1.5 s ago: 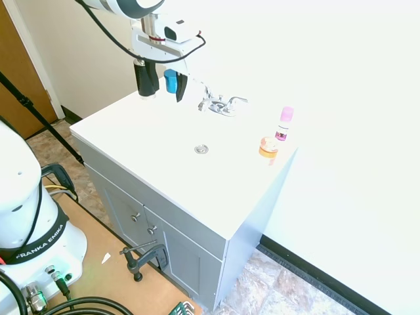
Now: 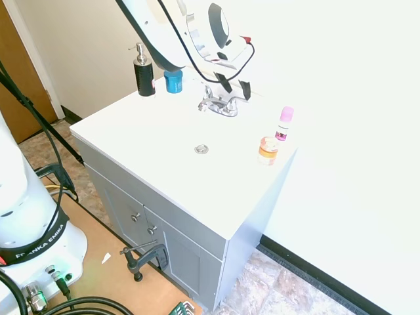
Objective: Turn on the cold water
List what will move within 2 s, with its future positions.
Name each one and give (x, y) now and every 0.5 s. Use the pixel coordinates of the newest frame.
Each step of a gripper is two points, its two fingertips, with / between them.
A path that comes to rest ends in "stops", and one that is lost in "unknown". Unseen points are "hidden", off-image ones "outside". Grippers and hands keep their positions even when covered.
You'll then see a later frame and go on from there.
gripper: (248, 89)/(231, 83) (258, 93)/(241, 87) (264, 106)/(248, 99) (253, 109)/(238, 101) (235, 91)/(219, 81)

